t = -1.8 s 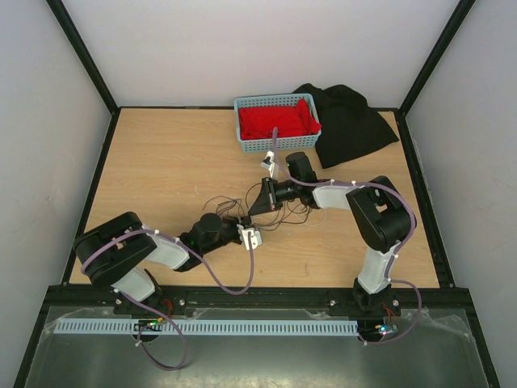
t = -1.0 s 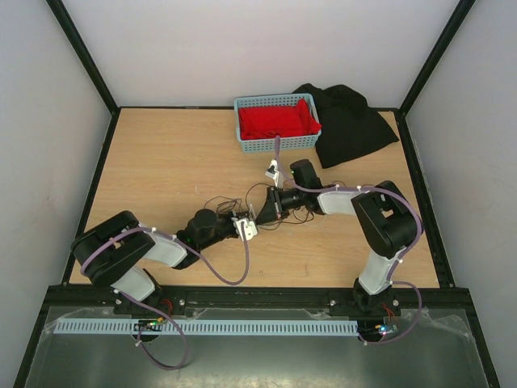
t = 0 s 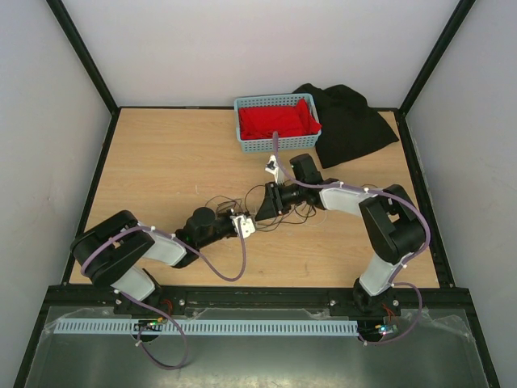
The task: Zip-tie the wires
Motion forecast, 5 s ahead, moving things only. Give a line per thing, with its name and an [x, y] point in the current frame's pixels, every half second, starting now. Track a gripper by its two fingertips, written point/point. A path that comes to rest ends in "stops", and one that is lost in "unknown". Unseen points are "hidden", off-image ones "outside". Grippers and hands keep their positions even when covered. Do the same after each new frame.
robot's left gripper: [249, 212]/[249, 213] [249, 213]/[249, 214] [250, 215]/[250, 215] [251, 215]/[251, 215] [251, 215]/[251, 216] [251, 215]/[251, 215] [253, 214]/[253, 214] [250, 219]/[250, 219] [239, 200]/[248, 220] [251, 215]/[254, 226] [252, 218]/[253, 221]
robot's right gripper: [256, 219]/[259, 217] [254, 213]/[259, 210] [253, 209]/[257, 206] [252, 209]/[256, 207] [253, 212]/[256, 210] [255, 212]/[255, 212] [251, 202]/[251, 202] [250, 202]/[250, 202] [251, 210]/[251, 210] stops

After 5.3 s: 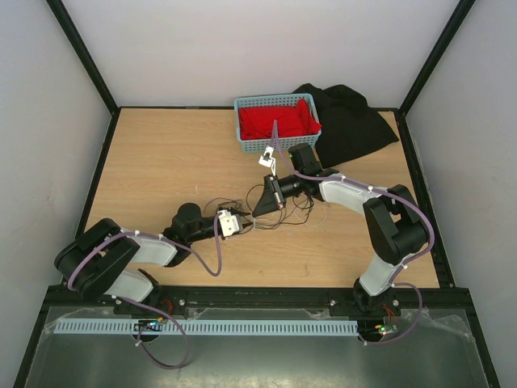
bundle of thin wires: [270, 210] [270, 211] [271, 211] [274, 211] [277, 210] [279, 211] [280, 213] [280, 215] [281, 217] stops
white zip tie: [254, 221] [256, 221] [255, 219] [254, 214] [253, 207] [257, 207] [263, 211] [264, 208] stops
robot's left gripper: [251, 214]/[253, 222] [256, 211]/[258, 219] [258, 216]/[258, 217] [257, 214]/[257, 214] [258, 222]/[259, 222] [257, 224]/[258, 224] [257, 224]/[257, 224] [261, 219]/[261, 219] [261, 215]/[263, 220] [238, 190]/[247, 203] [253, 192]/[257, 201]
robot's right gripper: [253, 214]/[253, 214] [253, 214]/[253, 214] [251, 211]/[251, 211] [249, 196]/[249, 196] [246, 178]/[246, 178] [249, 179]/[252, 178] [260, 194]/[268, 188] [258, 215]/[263, 210] [259, 209]/[259, 209] [259, 210]/[259, 210] [255, 215]/[255, 215]

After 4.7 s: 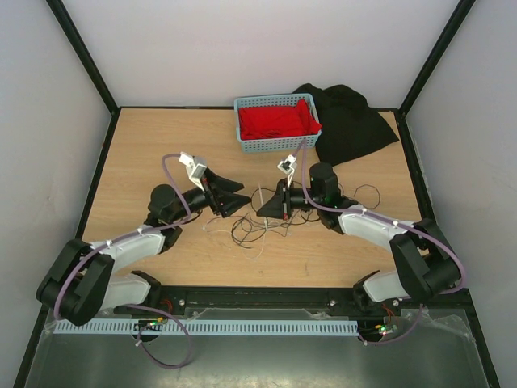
bundle of thin wires: [278, 218] [277, 218] [277, 218] [272, 215] [266, 210] [263, 207] [260, 205] stops
white zip tie: [263, 207] [260, 207] [262, 209] [253, 204] [242, 196] [237, 191] [233, 185] [231, 187] stops
robot's left gripper: [243, 185]/[250, 197] [261, 196]/[264, 202] [266, 199]/[267, 199] [260, 193]/[261, 193] [244, 184]/[244, 184] [239, 176]/[239, 176] [236, 169]/[236, 169] [233, 171]/[233, 171] stops
robot's right gripper: [257, 213]/[257, 213] [253, 216]/[253, 216] [254, 214]/[254, 214] [253, 215]/[258, 208] [270, 196]/[281, 186] [271, 203]/[282, 193] [272, 202]/[283, 191] [268, 204]/[276, 193] [264, 201]/[268, 195] [250, 211]/[255, 200] [239, 203]/[243, 193]

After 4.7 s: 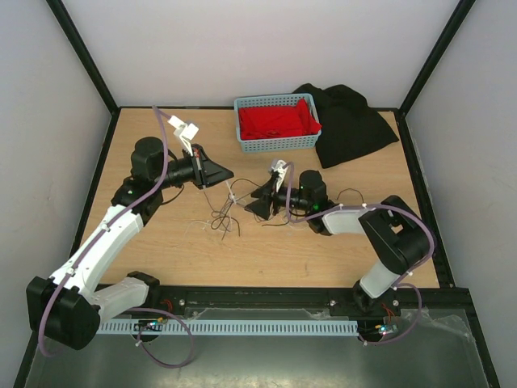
white zip tie: [229, 188] [227, 187] [226, 186] [226, 185] [217, 188] [214, 188] [214, 188] [212, 185] [210, 181] [213, 183] [214, 184]
robot's left gripper: [232, 172]/[232, 172] [231, 172]/[231, 172] [220, 171]/[220, 171] [217, 173]/[218, 173] [213, 173]/[213, 173] [211, 172]/[211, 172] [209, 172]/[209, 172] [208, 169]/[209, 169] [210, 164]/[211, 164] [215, 169]/[215, 169] [217, 171]/[218, 171]
robot's right gripper: [244, 208]/[250, 195] [241, 199]/[241, 199] [259, 196]/[259, 196] [265, 194]/[265, 194] [269, 191]/[269, 191] [268, 187]/[268, 187] [273, 177]/[273, 177] [271, 181]/[275, 175] [258, 186]/[265, 172] [234, 190]/[236, 176] [220, 196]/[219, 184]

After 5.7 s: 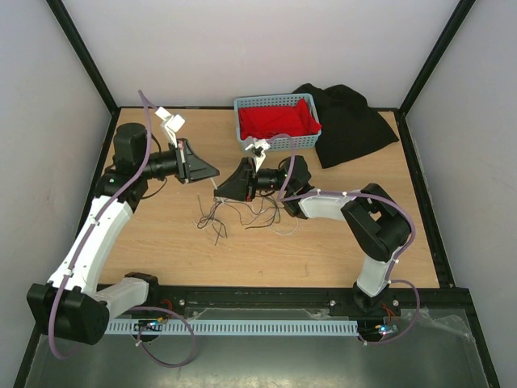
bundle of thin wires: [247, 211] [249, 214] [251, 212] [254, 208] [256, 207] [258, 208] [260, 206] stops
white zip tie: [214, 183] [216, 188] [220, 183] [226, 172] [229, 168] [230, 170] [234, 167] [238, 164] stops
robot's left gripper: [218, 171]/[218, 171] [218, 171]/[219, 171] [210, 172]/[220, 177] [206, 186]/[215, 192] [211, 181]/[222, 189] [215, 169]/[226, 180] [227, 183]/[237, 194] [242, 187]/[250, 197] [243, 185]/[249, 192] [248, 189]/[248, 190] [249, 193]/[250, 193]
robot's right gripper: [214, 192]/[214, 191] [217, 198]/[217, 197] [217, 195]/[217, 195] [222, 180]/[222, 180] [228, 179]/[228, 179] [229, 182]/[229, 182] [235, 174]/[235, 174] [235, 174]/[235, 174] [236, 175]/[236, 175] [235, 175]/[236, 174] [232, 169]/[235, 168]

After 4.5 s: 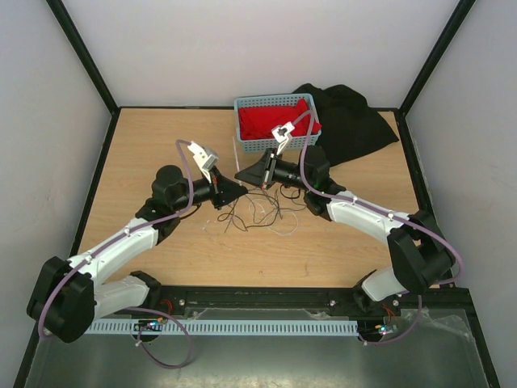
robot's left gripper: [248, 189]/[248, 190] [249, 192]/[249, 192] [249, 194]/[249, 195] [237, 184]/[245, 195] [240, 178]/[249, 190] [243, 176]/[250, 185] [246, 174]/[249, 179] [248, 173]/[252, 179] [254, 180]/[255, 182] [252, 182]/[253, 184] [254, 188]/[255, 190]
robot's right gripper: [236, 175]/[236, 175] [232, 170]/[235, 168] [234, 167]/[234, 167] [236, 168]/[236, 168] [236, 168]/[236, 168] [235, 168]/[235, 168] [234, 168]/[234, 168] [235, 167]/[235, 167] [234, 164]/[234, 164] stops

